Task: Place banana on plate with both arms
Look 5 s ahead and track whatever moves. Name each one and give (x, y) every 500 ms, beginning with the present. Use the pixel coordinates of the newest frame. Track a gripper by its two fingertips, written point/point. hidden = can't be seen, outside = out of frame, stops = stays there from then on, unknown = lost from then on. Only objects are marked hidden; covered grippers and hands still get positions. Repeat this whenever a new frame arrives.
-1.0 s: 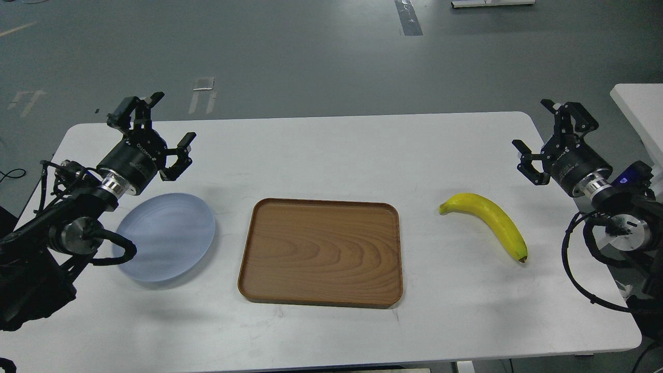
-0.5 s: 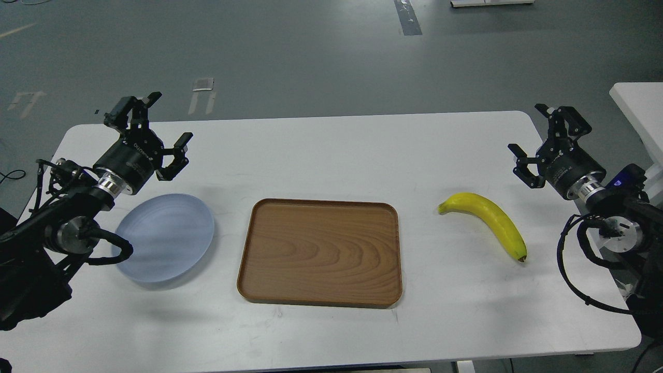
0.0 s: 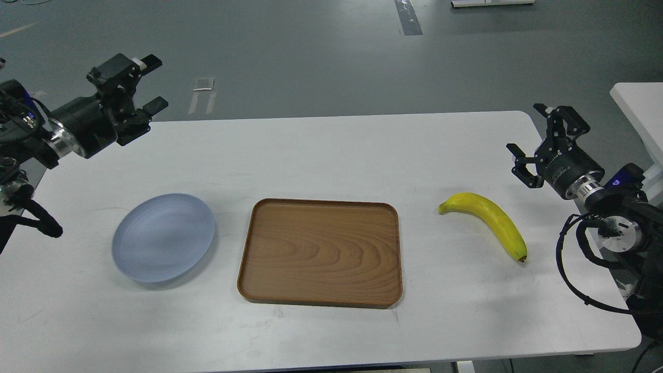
light blue plate: (164, 237) (164, 237) (164, 237) (164, 237) (164, 237) (187, 192) (309, 207) (324, 240) (335, 248) stops
robot's left gripper: (152, 53)/(163, 93) (148, 184)/(116, 183) (123, 223)/(88, 225) (125, 235)/(111, 237) (120, 232)/(120, 232) (154, 173)/(154, 173) (285, 176)/(285, 176) (293, 208)/(293, 208) (310, 217)/(302, 213) (318, 178)/(290, 176) (183, 69)/(206, 109)

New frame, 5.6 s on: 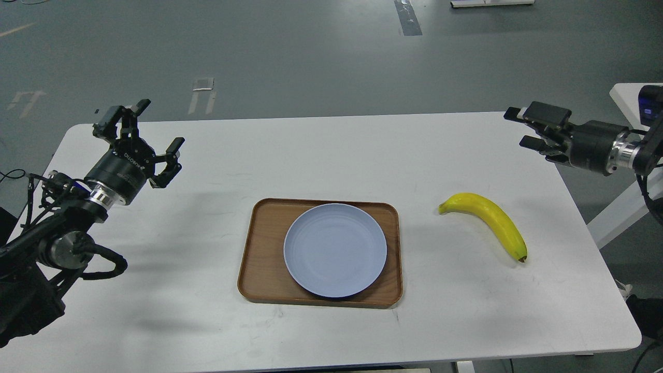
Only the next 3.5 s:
yellow banana: (490, 220) (490, 220) (484, 218) (442, 209) (399, 199) (353, 211) (332, 229) (335, 235)
robot's right gripper: (508, 113)/(522, 140) (493, 220)/(525, 208) (484, 222)/(495, 217) (495, 218)/(495, 218) (436, 177)/(436, 176) (354, 222)/(355, 222) (331, 243)/(352, 222) (331, 182)/(361, 170)

